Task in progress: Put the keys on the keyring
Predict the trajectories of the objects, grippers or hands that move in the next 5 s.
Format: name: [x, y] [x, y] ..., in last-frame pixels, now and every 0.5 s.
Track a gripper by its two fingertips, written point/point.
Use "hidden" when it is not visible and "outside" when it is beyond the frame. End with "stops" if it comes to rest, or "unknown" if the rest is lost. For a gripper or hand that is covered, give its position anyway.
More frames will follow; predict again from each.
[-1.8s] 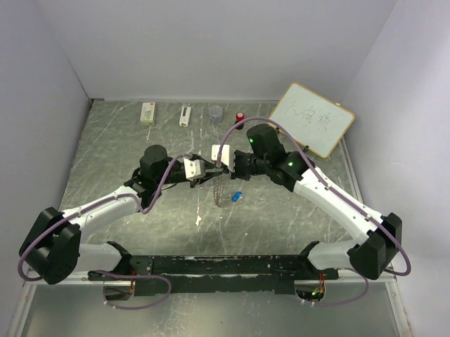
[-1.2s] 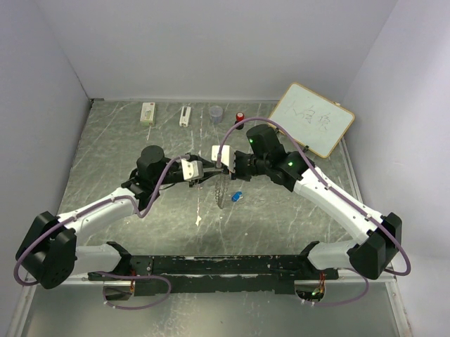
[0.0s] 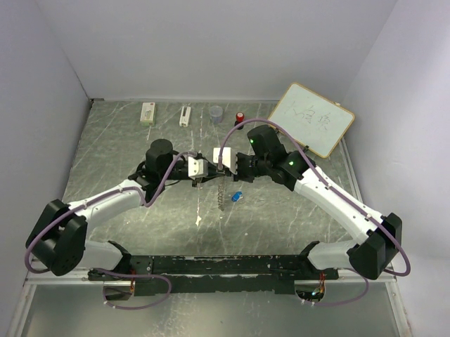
large metal keyring: [221, 192] [221, 191] [215, 182] [215, 181] stops
robot's left gripper: [225, 172]/[225, 174] [225, 172]/[225, 172] [216, 162]/[216, 162] [210, 158]/[210, 158] [210, 158]/[210, 158] [210, 158]/[210, 158] stops
robot's right gripper: [226, 175]/[226, 173] [226, 173]/[226, 171] [229, 158]/[235, 146] [227, 155]/[236, 143] [232, 149]/[243, 137] [222, 152]/[231, 140] [219, 155]/[224, 146] [221, 155]/[223, 149] [222, 152]/[224, 149] [223, 156]/[226, 147] [222, 157]/[225, 149]

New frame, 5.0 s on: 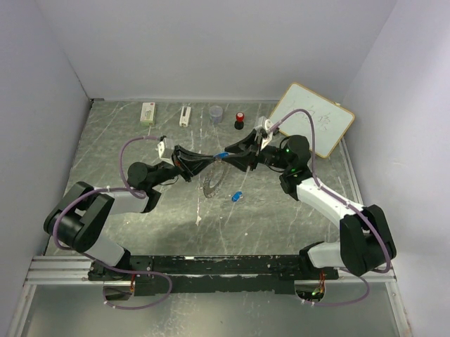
large metal keyring: [215, 178] [215, 178] [214, 178] [213, 178] [219, 160] [220, 157] [224, 159] [228, 162] [229, 167] [232, 173] [226, 162]
blue-headed key: [221, 155] [219, 157] [219, 157] [218, 157] [223, 144] [227, 141] [230, 145] [232, 148] [233, 150] [237, 152] [227, 138]
robot's left gripper: [214, 158]/[214, 158] [214, 158]/[214, 158] [214, 158]/[214, 158] [213, 155]/[214, 159] [199, 133]/[208, 153] [209, 127]/[217, 145] [227, 138]/[229, 144] [233, 149]/[233, 153] [234, 153]/[234, 153] [236, 154]/[236, 154] [226, 133]/[226, 133]
robot's right gripper: [222, 157]/[224, 149] [222, 156]/[223, 152] [222, 156]/[223, 153] [223, 156]/[223, 155] [228, 141]/[228, 140] [231, 140]/[232, 139] [233, 146]/[233, 145] [233, 146]/[233, 145] [234, 149]/[234, 148] [235, 145]/[239, 137] [241, 145]/[246, 139]

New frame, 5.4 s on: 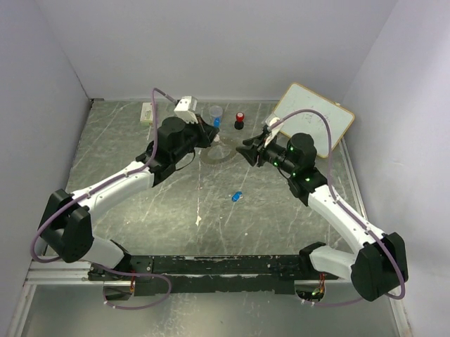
large metal keyring: [219, 151] [212, 151] [210, 158] [210, 160] [210, 160] [209, 160] [211, 157] [214, 154] [216, 153] [219, 155] [224, 153]
blue-headed key: [217, 125] [206, 125] [201, 133] [202, 134] [199, 135] [198, 136] [201, 135] hidden [205, 137] hidden [220, 148]
robot's left gripper: [218, 128]/[218, 128] [208, 129]/[208, 129] [205, 139]/[205, 139] [205, 141]/[205, 141] [205, 142]/[205, 142] [203, 141]/[203, 141] [206, 139]/[206, 139] [208, 140]/[208, 140] [207, 140]/[207, 140] [208, 141]/[208, 141] [189, 155]/[195, 142]
robot's right gripper: [236, 148]/[242, 142] [218, 159]/[223, 153] [218, 157]/[224, 151] [213, 157]/[218, 151] [213, 150]/[220, 143] [222, 141]/[230, 135] [208, 162]/[216, 154] [210, 157]/[212, 156] [218, 154]/[219, 153] [221, 155]/[222, 154] [228, 151]/[230, 151]

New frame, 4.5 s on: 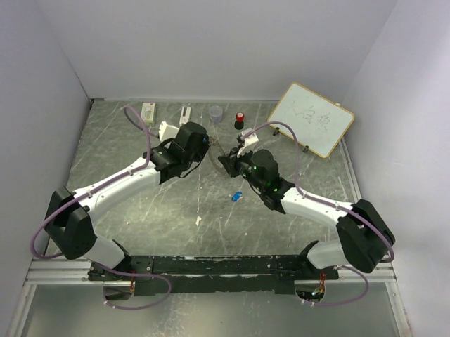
robot's left gripper: [207, 141]/[207, 141] [188, 155]/[195, 142] [191, 153]/[198, 145] [203, 148]/[213, 150] [208, 145]/[222, 153] [213, 155]/[225, 162] [213, 150]/[225, 158] [215, 146]/[229, 154] [220, 142]/[232, 149] stops
robot's right gripper: [221, 156]/[222, 155] [229, 151]/[230, 150] [229, 152]/[231, 151] [227, 151]/[228, 150] [227, 145]/[229, 145] [228, 146]/[230, 145] [228, 149]/[230, 148] stops

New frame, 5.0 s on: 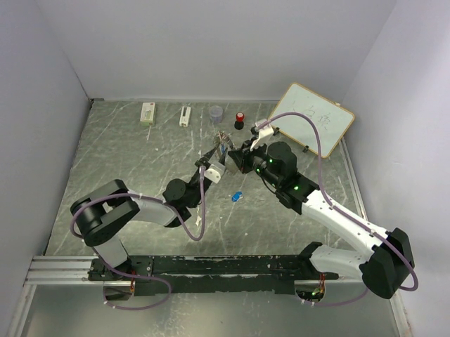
large metal keyring: [226, 152] [227, 154] [228, 154] [226, 153] [226, 152] [214, 144] [213, 146] [217, 151] [220, 159] [223, 163] [222, 165]
robot's left gripper: [222, 143]/[229, 147] [222, 142]/[228, 147] [223, 142]/[223, 142] [217, 136]/[217, 136] [217, 134]/[217, 134] [214, 129]/[214, 129] [201, 114]/[201, 114] [215, 127]/[215, 127] [219, 136]/[219, 136] [222, 140]/[222, 140] [223, 141]/[223, 141]
robot's right gripper: [231, 151]/[232, 150] [231, 153]/[233, 153] [232, 155]/[234, 154] [229, 152]/[231, 151] [231, 151]/[232, 150] [233, 154]/[241, 151] [240, 154]/[251, 149] [243, 150]/[254, 143] [235, 147]/[244, 140] [227, 148]/[235, 139] [224, 149]/[232, 140]

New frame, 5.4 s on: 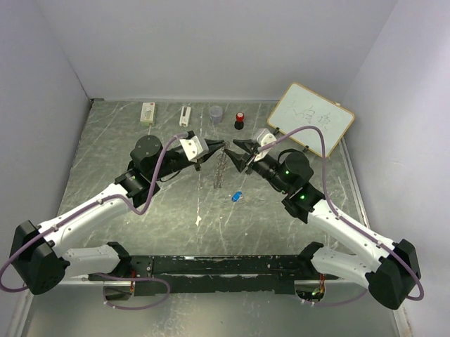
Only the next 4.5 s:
large metal keyring: [221, 165] [225, 166] [227, 163] [228, 161] [229, 159] [230, 158] [232, 170] [230, 178] [226, 180] [227, 182]
robot's left gripper: [224, 143]/[224, 143] [226, 143]/[226, 143] [224, 141]/[224, 141] [220, 144]/[220, 144] [220, 144]/[220, 144] [223, 139]/[223, 139] [229, 146]/[229, 146] [230, 157]/[230, 157] stops
robot's right gripper: [225, 148]/[232, 140] [226, 146]/[231, 140] [229, 141]/[230, 140] [230, 138]/[231, 138] [244, 132]/[245, 132] [241, 125]/[248, 122] [249, 144]/[258, 137] [241, 156]/[249, 146] [235, 164]/[241, 153] [235, 166]/[240, 155]

